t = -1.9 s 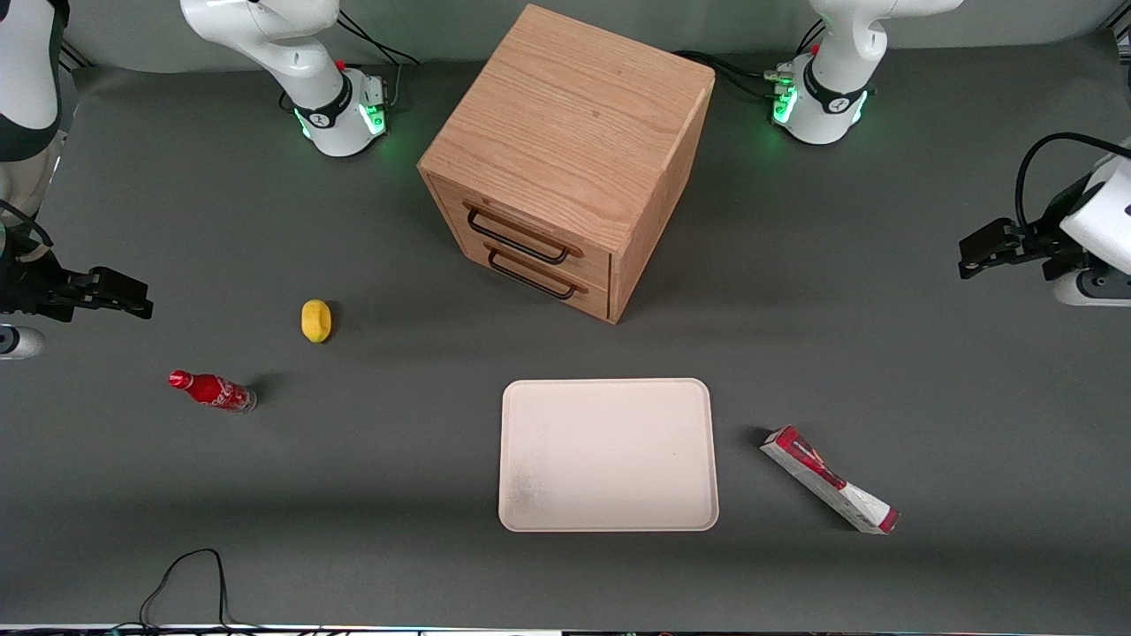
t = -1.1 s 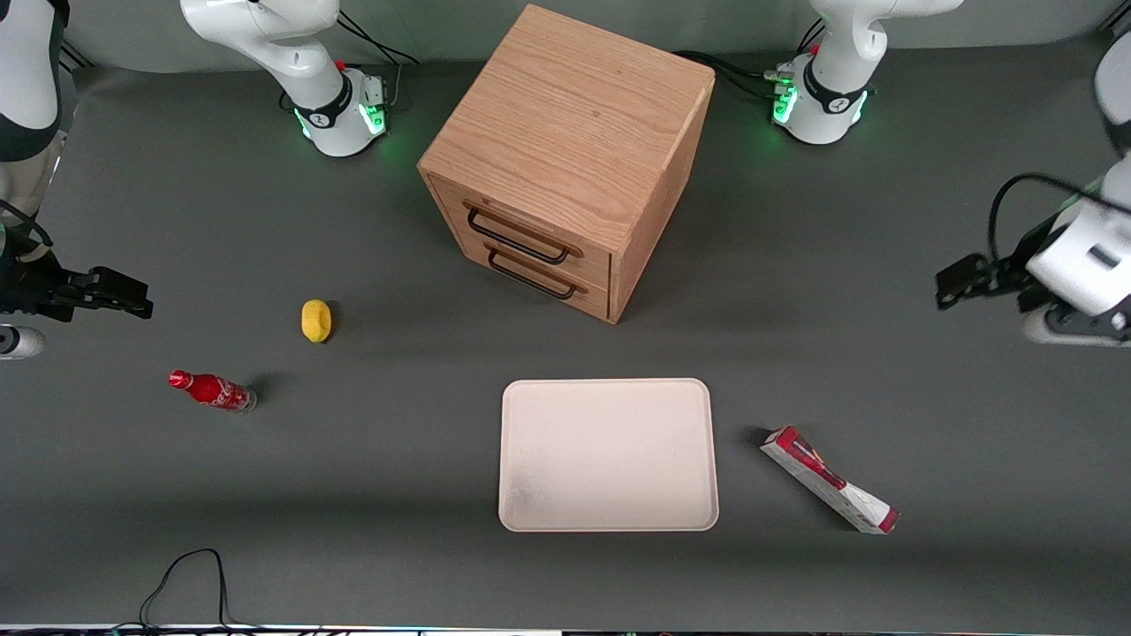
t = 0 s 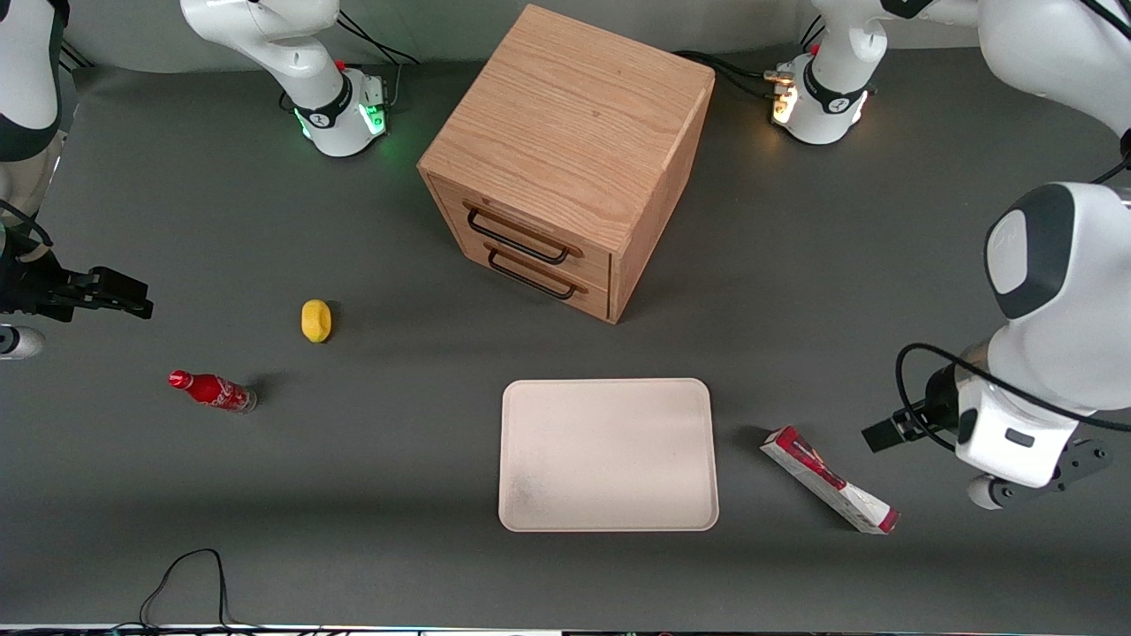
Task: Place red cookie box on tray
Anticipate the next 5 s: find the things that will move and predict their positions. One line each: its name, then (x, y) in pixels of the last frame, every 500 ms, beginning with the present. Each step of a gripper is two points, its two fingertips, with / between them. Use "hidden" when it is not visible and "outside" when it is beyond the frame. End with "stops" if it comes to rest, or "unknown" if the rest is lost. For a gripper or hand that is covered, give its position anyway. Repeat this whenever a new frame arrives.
red and white cookie box: (829, 481) (829, 481) (829, 481) (829, 481) (829, 481) (830, 482) (850, 475) (906, 438) (871, 407) (796, 392) (734, 392)
gripper: (872, 441)/(932, 414) (895, 464)/(918, 404) (856, 495)/(876, 440) (830, 500)/(849, 450) (826, 498)/(841, 456) (832, 481)/(833, 477) (849, 480)/(850, 479) (908, 442)/(908, 441) (910, 402)/(911, 401) (775, 390)/(777, 389) (729, 387)/(730, 387)

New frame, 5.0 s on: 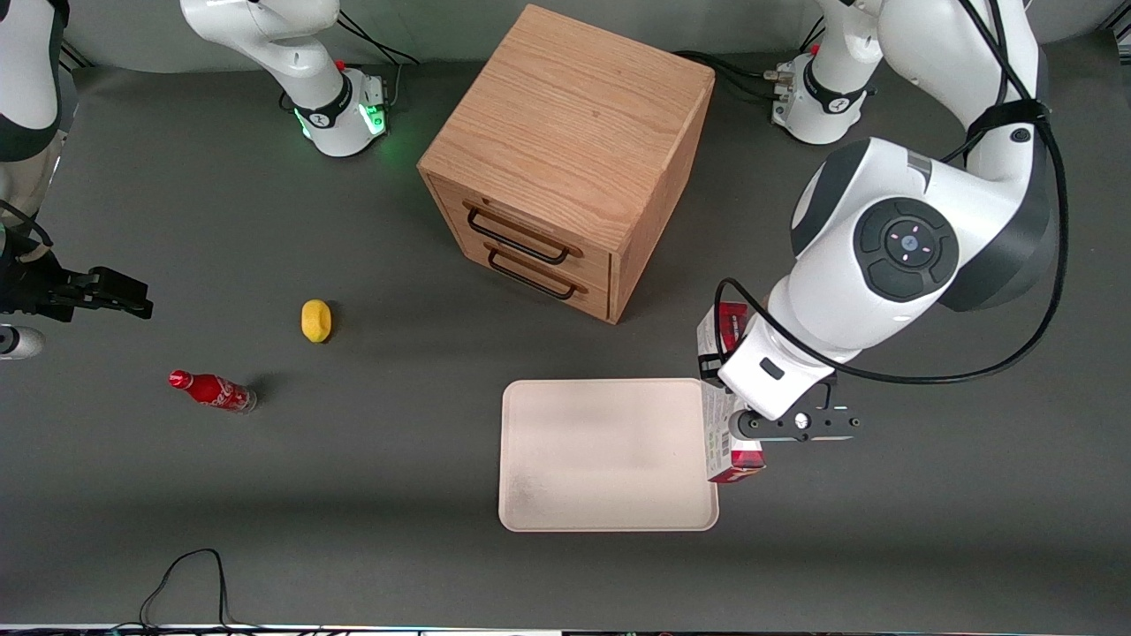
red and white cookie box: (730, 392) (725, 405) (708, 425) (698, 436) stops
gripper: (729, 387)/(731, 387) (721, 404)/(722, 404) (709, 428)/(711, 428) (692, 435)/(693, 435) (690, 440)/(691, 440) (678, 442)/(703, 439) (673, 440)/(727, 434) (719, 384)/(787, 374) (781, 354)/(854, 339) (906, 320)/(983, 309) (967, 293)/(1044, 285)

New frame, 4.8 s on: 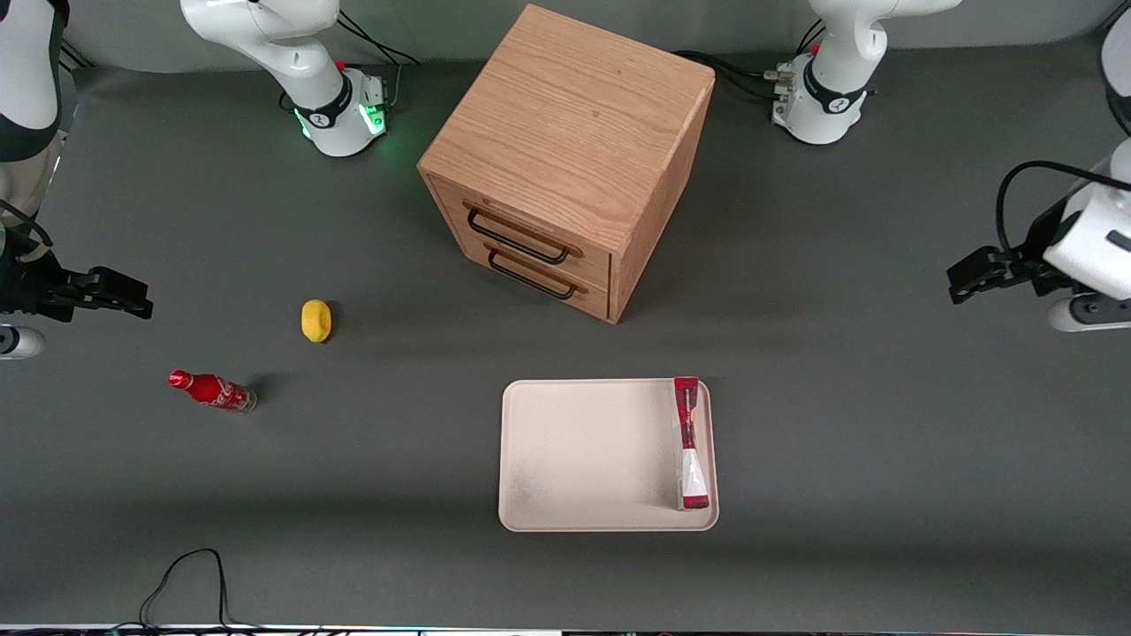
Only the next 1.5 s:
gripper: (953, 298)/(1030, 291) (977, 291)/(1055, 283) (971, 289)/(1046, 283) (969, 279)/(1044, 274)

